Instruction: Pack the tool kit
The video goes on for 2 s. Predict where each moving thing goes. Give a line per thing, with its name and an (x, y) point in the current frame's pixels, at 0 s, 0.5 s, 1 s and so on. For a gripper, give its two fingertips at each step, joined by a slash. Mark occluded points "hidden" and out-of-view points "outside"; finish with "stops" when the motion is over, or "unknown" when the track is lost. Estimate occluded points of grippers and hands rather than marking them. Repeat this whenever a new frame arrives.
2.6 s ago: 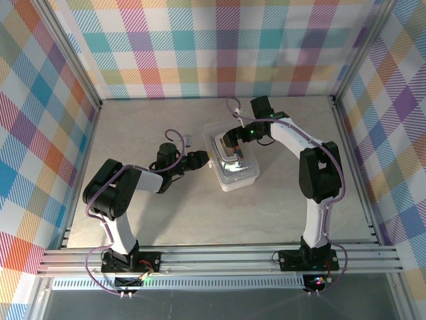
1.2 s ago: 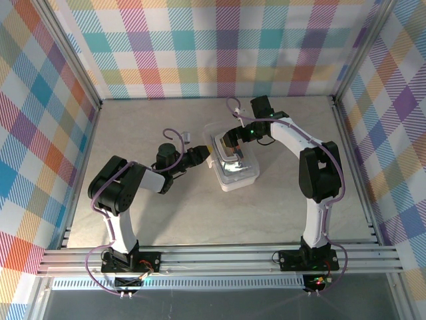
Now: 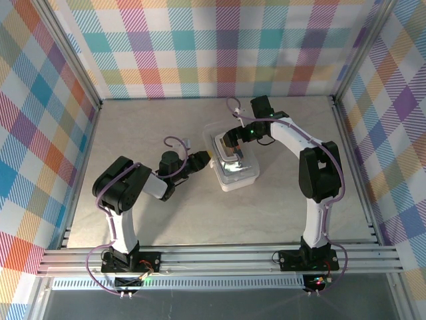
robot's left gripper: (208, 156)/(212, 154) (209, 156)/(213, 155) (186, 125)/(205, 126) (120, 162)/(144, 155) (132, 163)/(154, 159)
robot's right gripper: (225, 144)/(240, 137) (225, 144)/(240, 137) (245, 119)/(263, 115) (285, 161)/(309, 161) (282, 156)/(304, 156)

